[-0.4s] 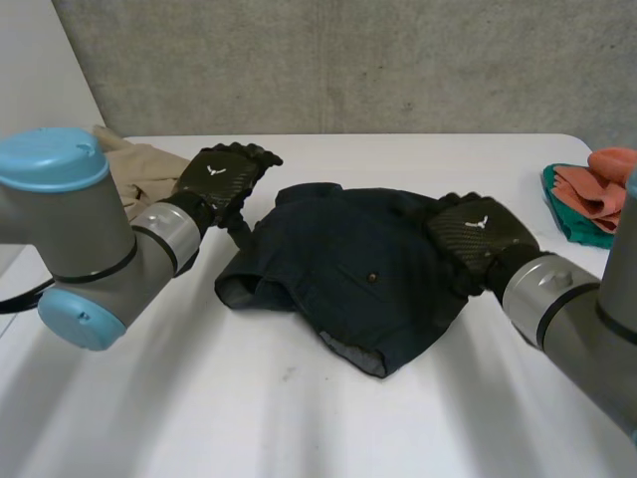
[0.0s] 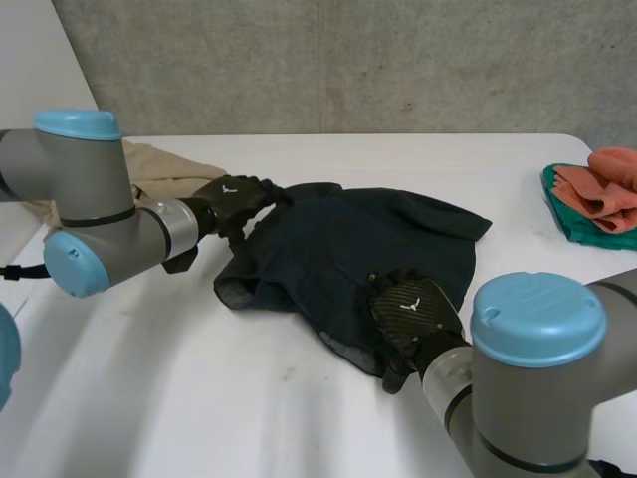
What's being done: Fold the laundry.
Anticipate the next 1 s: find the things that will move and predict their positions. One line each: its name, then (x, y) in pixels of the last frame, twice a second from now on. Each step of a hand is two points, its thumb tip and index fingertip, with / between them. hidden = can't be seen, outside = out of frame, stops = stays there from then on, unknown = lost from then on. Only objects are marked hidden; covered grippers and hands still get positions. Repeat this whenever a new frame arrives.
dark navy shorts: (353, 265) (346, 255) (376, 279)
left robot hand: (249, 269)/(292, 203) (249, 251)/(264, 227) (353, 290)/(379, 225)
right robot hand: (390, 387)/(365, 302) (415, 282)/(404, 259) (461, 188)/(463, 117)

